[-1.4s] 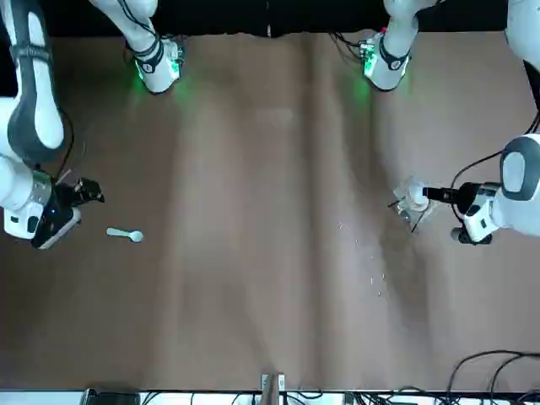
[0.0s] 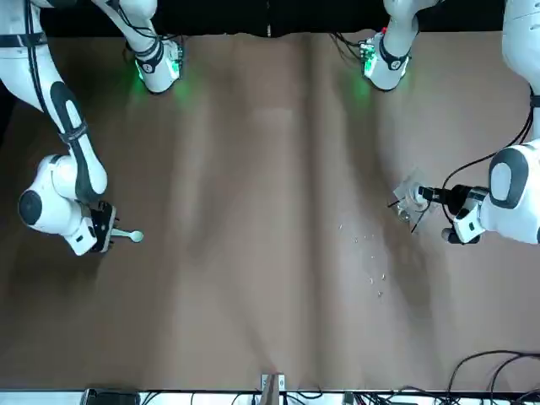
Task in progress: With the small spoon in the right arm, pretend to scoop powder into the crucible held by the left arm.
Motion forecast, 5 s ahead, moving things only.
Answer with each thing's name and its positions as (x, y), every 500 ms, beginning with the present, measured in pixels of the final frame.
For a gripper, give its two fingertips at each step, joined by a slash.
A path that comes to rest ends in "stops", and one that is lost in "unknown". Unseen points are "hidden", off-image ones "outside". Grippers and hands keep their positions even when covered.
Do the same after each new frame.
small pale green spoon: (126, 235) (126, 235) (126, 235) (125, 235) (123, 236) (132, 224) (170, 205) (199, 200) (225, 198) (249, 195) (260, 193)
white crucible: (418, 194) (417, 194) (416, 195) (412, 195) (407, 194) (363, 194) (329, 199) (324, 201) (322, 202) (320, 203) (311, 204)
left gripper: (115, 234)/(117, 219) (114, 234)/(117, 223) (114, 234)/(116, 226) (113, 236)/(114, 229) (111, 237)/(112, 230) (118, 223)/(120, 216) (158, 201)/(160, 195) (188, 192)/(191, 186) (216, 185)/(219, 179) (241, 178)/(244, 173) (253, 172)/(256, 166)
right gripper: (418, 190)/(421, 195) (420, 191)/(422, 196) (421, 192)/(422, 196) (418, 192)/(419, 197) (412, 192)/(413, 197) (368, 190)/(371, 195) (335, 195)/(338, 200) (330, 197)/(332, 202) (328, 198)/(331, 203) (326, 198)/(328, 203) (317, 199)/(320, 204)

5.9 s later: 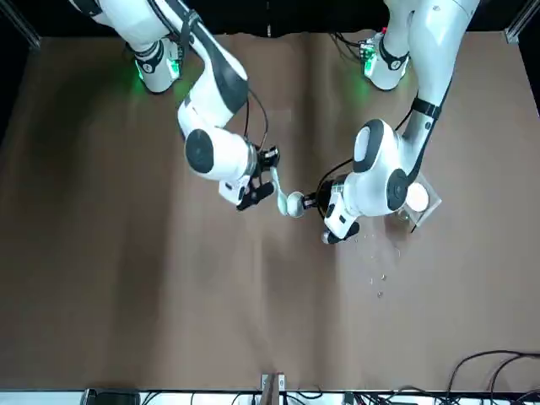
small pale green spoon: (279, 188) (287, 183) (294, 177) (292, 180) (249, 197) (206, 211) (163, 226) (132, 235) (126, 235) stops
white crucible: (296, 205) (296, 206) (296, 208) (298, 209) (308, 219) (350, 207) (392, 196) (419, 189) stops
left gripper: (276, 163)/(278, 154) (286, 159)/(288, 151) (296, 154)/(297, 149) (295, 158)/(295, 152) (247, 177)/(248, 172) (200, 198)/(201, 193) (153, 220)/(154, 214) (120, 234)/(121, 228) (114, 235)/(116, 229) (112, 235)/(114, 228) (112, 224)/(116, 213)
right gripper: (302, 200)/(305, 205) (302, 201)/(305, 206) (302, 202)/(305, 208) (303, 203)/(305, 209) (313, 212)/(316, 218) (354, 202)/(357, 207) (396, 192)/(398, 197) (424, 186)/(426, 190) (424, 189)/(426, 192) (420, 191)/(423, 194) (419, 196)/(422, 199)

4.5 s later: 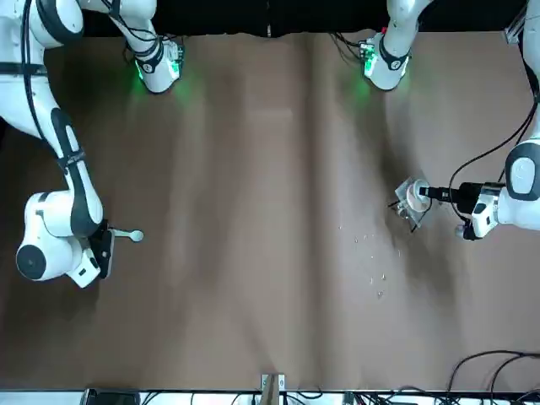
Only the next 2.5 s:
left gripper: (112, 235)/(114, 228) (112, 224)/(116, 212) (105, 191)/(105, 180) (99, 170)/(97, 159) (95, 157)/(93, 146) (93, 149)/(91, 138)
right gripper: (419, 191)/(423, 194) (419, 196)/(422, 200) (428, 201)/(430, 205) (438, 191)/(439, 196) (448, 171)/(449, 178) (453, 160)/(455, 168)

